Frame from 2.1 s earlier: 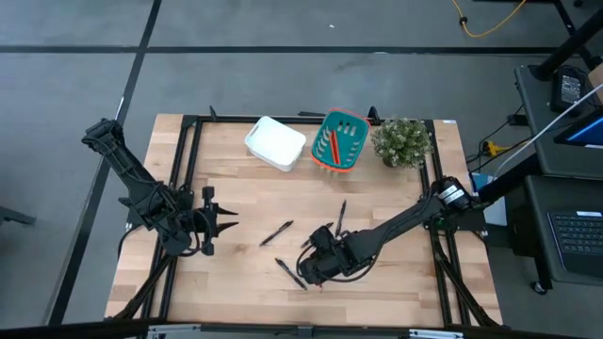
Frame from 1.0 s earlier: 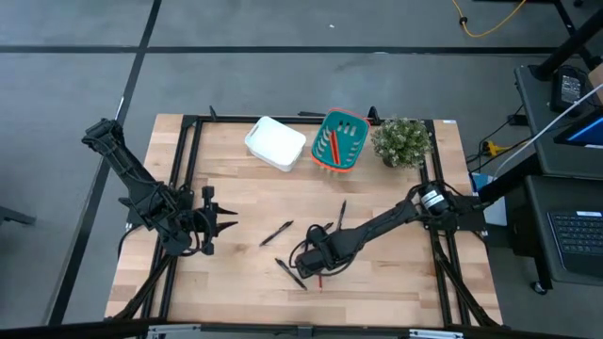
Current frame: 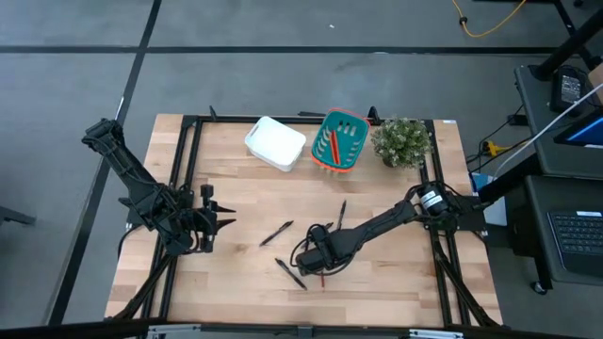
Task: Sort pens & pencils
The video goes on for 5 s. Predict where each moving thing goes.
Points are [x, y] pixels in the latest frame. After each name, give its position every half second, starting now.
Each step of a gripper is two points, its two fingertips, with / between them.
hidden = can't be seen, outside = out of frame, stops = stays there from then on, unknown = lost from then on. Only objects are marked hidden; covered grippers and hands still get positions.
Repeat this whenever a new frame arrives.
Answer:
robot's right gripper: [322, 257]/[326, 256] [324, 258]/[327, 256] [324, 256]/[326, 254] [324, 255]/[325, 254] [321, 254]/[322, 253] [317, 246]/[317, 246] [312, 245]/[313, 245] [315, 243]/[316, 242] [315, 254]/[321, 247] stops

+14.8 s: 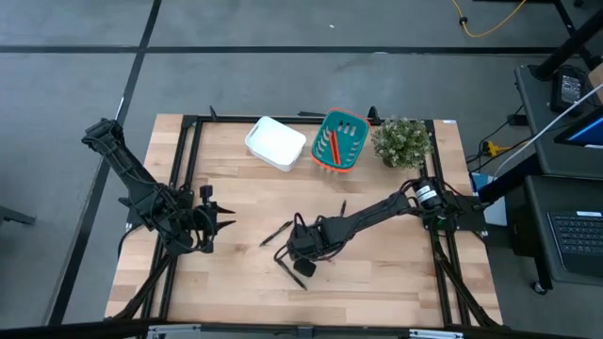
robot's right gripper: [306, 250]/[308, 245] [307, 252]/[309, 247] [311, 256]/[314, 252] [313, 254]/[316, 249] [313, 251]/[315, 247] [312, 249]/[312, 248] [306, 246]/[306, 245] [303, 231]/[303, 231] [305, 230]/[305, 230] [300, 235]/[301, 234] [296, 243]/[298, 238]

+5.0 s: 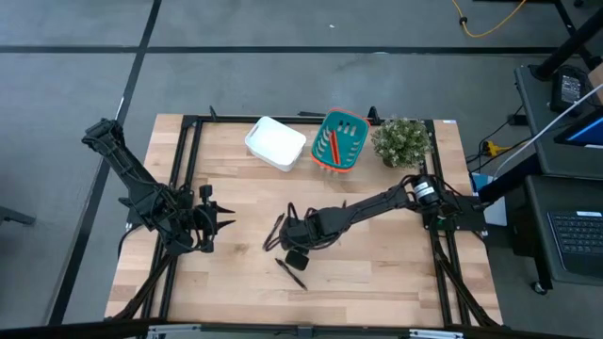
robot's right gripper: [296, 243]/[298, 238] [299, 239]/[304, 230] [305, 240]/[309, 231] [308, 237]/[310, 231] [309, 236]/[310, 233] [308, 236]/[309, 234] [305, 235]/[305, 234] [308, 228]/[308, 227] [311, 214]/[311, 212] [315, 204]/[316, 202] [314, 181]/[315, 179]

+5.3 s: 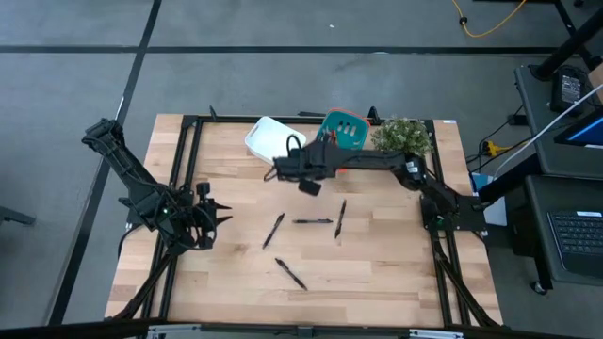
red pencil: [328, 166] [334, 145] [337, 138] [338, 140] [338, 138] [341, 140] [336, 141] [335, 144] [335, 146] hidden hidden
robot's right gripper: [318, 161]/[318, 159] [327, 139]/[328, 137] [334, 133]/[335, 131] [336, 138]/[338, 137] [338, 136]/[340, 136] [344, 142]/[345, 141] [335, 139]/[336, 138] [336, 139]/[337, 139] [335, 142]/[340, 138] [339, 136]/[344, 131] [326, 156]/[329, 151]

